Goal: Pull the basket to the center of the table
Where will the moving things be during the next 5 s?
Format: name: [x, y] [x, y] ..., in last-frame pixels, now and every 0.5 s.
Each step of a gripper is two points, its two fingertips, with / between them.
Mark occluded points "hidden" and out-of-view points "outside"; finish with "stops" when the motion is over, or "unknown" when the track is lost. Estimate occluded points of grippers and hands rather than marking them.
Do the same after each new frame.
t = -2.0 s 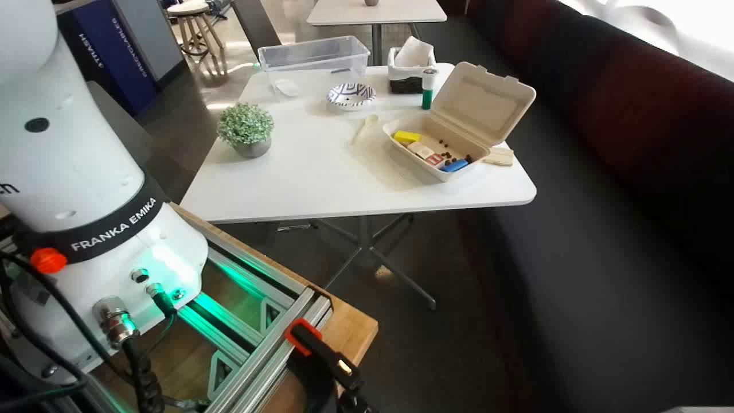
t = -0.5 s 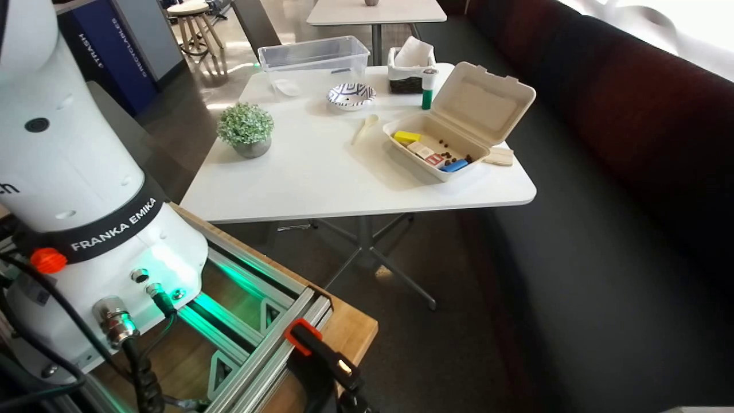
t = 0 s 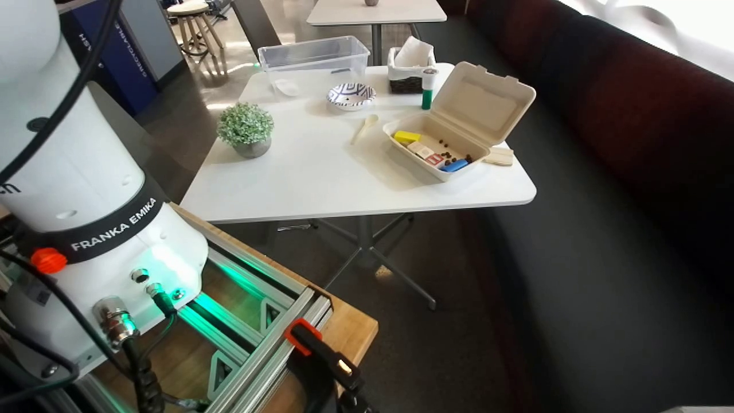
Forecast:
gripper: outside outside outside outside outside [396, 13]/[393, 1] [400, 37]/[400, 25] [406, 53]/[409, 44] [403, 63]/[407, 56] [396, 72]/[401, 65] [393, 74]/[398, 71]

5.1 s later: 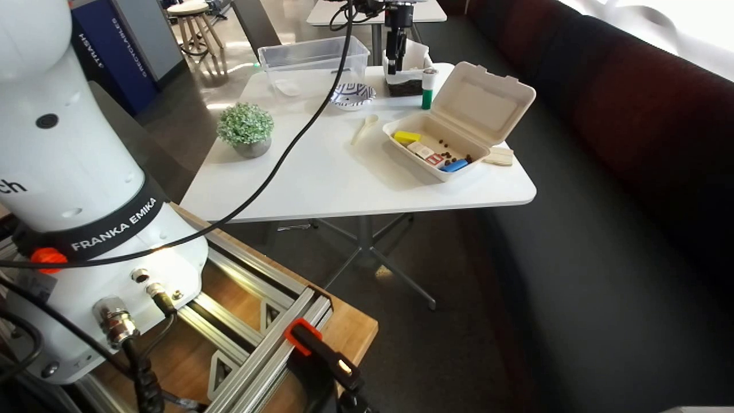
dark wicker basket with white liner: [407, 72] [408, 72] [406, 74] [401, 78] [399, 80] [399, 80] [399, 80] [399, 80] [390, 87] [380, 95] [377, 96]
blue and white patterned bowl: [351, 95] [351, 95] [351, 95] [351, 95] [351, 95] [351, 95] [351, 95] [351, 95] [341, 98] [330, 101] [327, 102]
cream plastic spoon: [365, 127] [365, 127] [365, 127] [365, 127] [365, 127] [365, 127] [365, 127] [365, 127] [360, 131] [356, 135] [353, 138]
gripper: [393, 74]/[399, 70] [392, 71]/[398, 67] [394, 81]/[399, 77] [394, 77]/[399, 78] [391, 74]/[392, 80] [395, 68]/[396, 69] [396, 70]/[398, 70] [394, 87]/[395, 87] [379, 89]/[381, 96] [366, 82]/[367, 95] [359, 78]/[361, 91]

